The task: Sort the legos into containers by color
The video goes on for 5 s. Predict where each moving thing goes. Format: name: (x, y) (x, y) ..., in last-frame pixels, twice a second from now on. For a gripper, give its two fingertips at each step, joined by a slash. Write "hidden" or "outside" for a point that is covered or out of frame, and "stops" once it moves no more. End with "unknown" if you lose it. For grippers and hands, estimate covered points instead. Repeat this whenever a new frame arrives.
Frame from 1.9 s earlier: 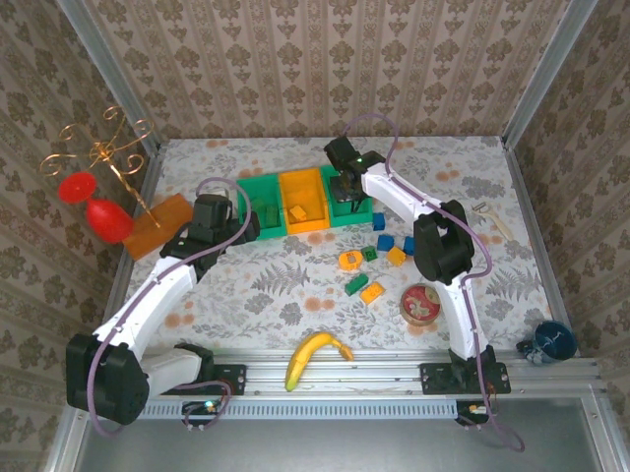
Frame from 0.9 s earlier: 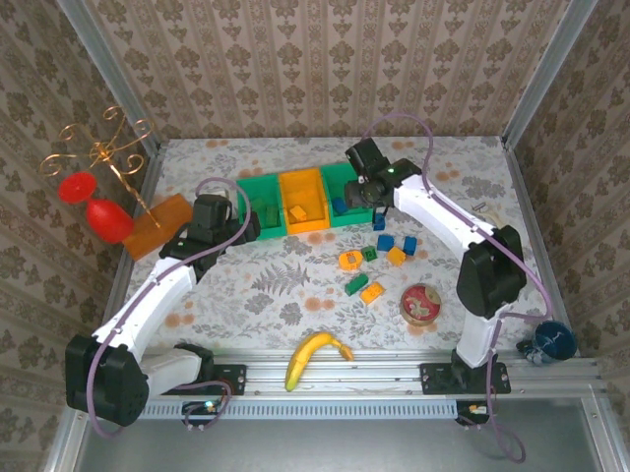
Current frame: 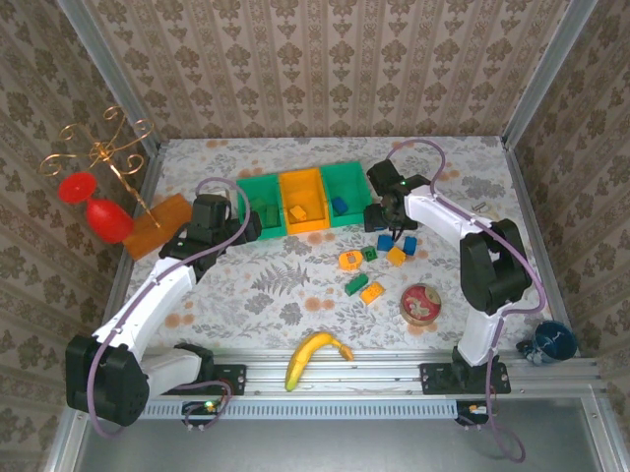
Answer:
blue lego brick: (378, 221) hidden hidden (381, 223) (381, 223) (383, 222) (390, 224) (394, 225) (395, 226) hidden hidden
robot's right gripper: (374, 226)/(402, 224) (375, 232)/(405, 230) (373, 233)/(400, 232) (373, 225)/(393, 224) (377, 223)/(388, 223) (379, 223)/(388, 223) (390, 225)/(399, 226) (387, 225)/(403, 226) (391, 224)/(402, 225) (390, 216)/(400, 216) (361, 192)/(371, 192)

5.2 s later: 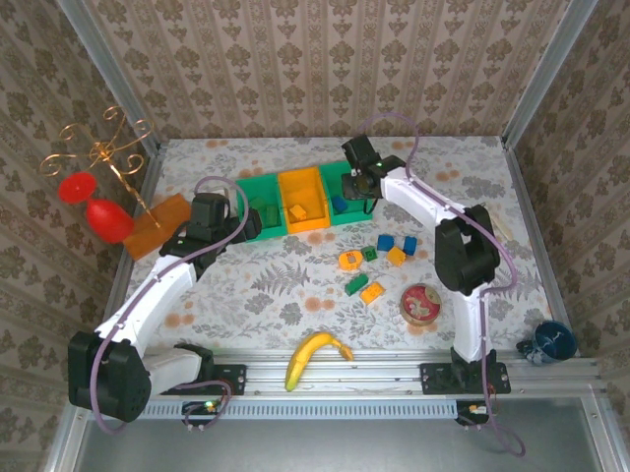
robot's right gripper: (351, 190)/(361, 189) (345, 197)/(355, 195) (345, 206)/(355, 204) (346, 215)/(358, 212) (343, 205)/(359, 202) (349, 191)/(363, 189) (389, 219)/(412, 221) (402, 233)/(430, 240) (397, 240)/(425, 247) (403, 241)/(426, 246) (403, 245)/(421, 249)

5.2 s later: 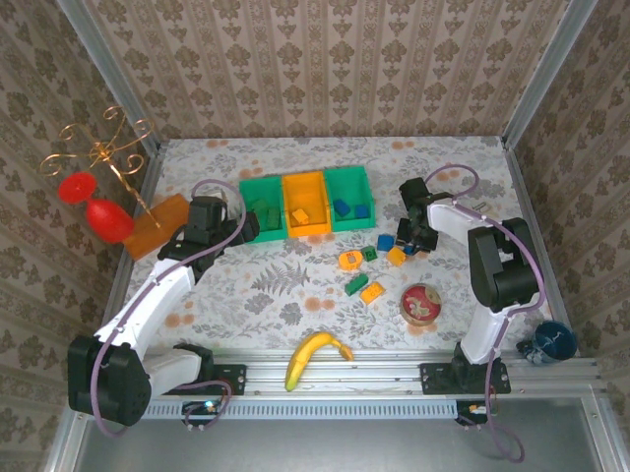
blue lego brick: (411, 247) hidden hidden hidden hidden (352, 189) stops
robot's left gripper: (216, 229)/(249, 220) (215, 229)/(249, 220) (216, 228)/(249, 219) (215, 228)/(248, 219) (214, 227)/(248, 219) (227, 227)/(262, 224) (270, 234)/(303, 244) (314, 239)/(342, 258) (334, 244)/(358, 263) (338, 252)/(358, 267) (336, 252)/(354, 265)
robot's right gripper: (405, 244)/(419, 247) (409, 237)/(419, 239) (382, 208)/(392, 209) (354, 193)/(364, 192) (350, 193)/(365, 192) (356, 194)/(374, 193) (378, 215)/(403, 216) (401, 226)/(437, 234) (411, 223)/(447, 234) stops

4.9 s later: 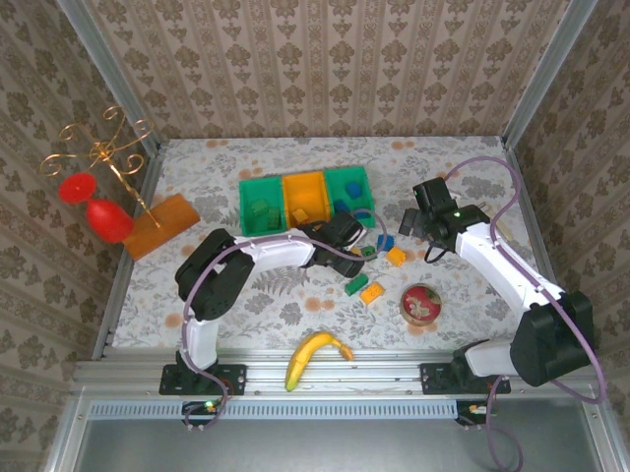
round orange lego piece: (349, 258) hidden hidden hidden hidden hidden hidden hidden hidden (302, 200) (302, 200)
robot's left gripper: (336, 251)/(355, 265) (339, 253)/(352, 262) (335, 247)/(347, 256) (322, 226)/(335, 233) (297, 213)/(311, 217) (296, 204)/(309, 208) (298, 199)/(313, 203) (298, 195)/(317, 200) (293, 200)/(320, 207) (307, 235)/(338, 250) (333, 261)/(359, 282)

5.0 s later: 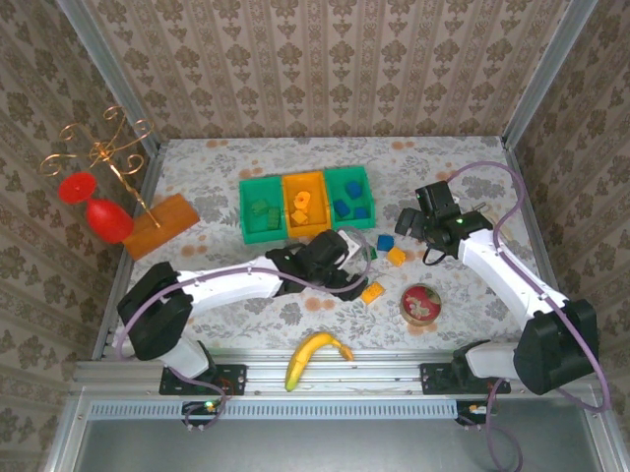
robot's left gripper: (333, 261)/(359, 282) (343, 276)/(360, 292) (345, 282)/(356, 292) (347, 284)/(353, 289) (342, 280)/(348, 284) (324, 263)/(330, 267) (291, 249)/(299, 251) (261, 235)/(269, 236) (251, 212)/(259, 212) (256, 201)/(263, 202) (256, 203)/(267, 204)
robot's right gripper: (407, 225)/(442, 238) (407, 225)/(442, 238) (407, 225)/(442, 238) (407, 225)/(442, 238) (407, 225)/(442, 238) (408, 227)/(442, 240) (406, 227)/(441, 240) (403, 227)/(438, 240) (400, 229)/(435, 241) (398, 230)/(433, 241) (393, 233)/(428, 243)

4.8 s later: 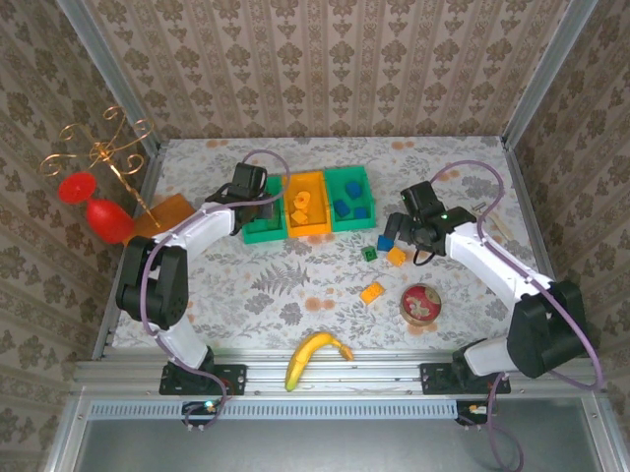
robot's left gripper: (257, 204)/(266, 204) (254, 203)/(269, 203) (237, 195)/(266, 194) (221, 204)/(257, 200) (215, 207)/(251, 201) stops
robot's right gripper: (395, 231)/(430, 241) (390, 233)/(423, 241) (389, 240)/(421, 247) (387, 243)/(420, 250) (386, 250)/(417, 256) (388, 255)/(416, 260) (393, 255)/(417, 259) (393, 257)/(413, 261) (384, 253)/(405, 258) (388, 254)/(404, 258) (390, 250)/(406, 253)

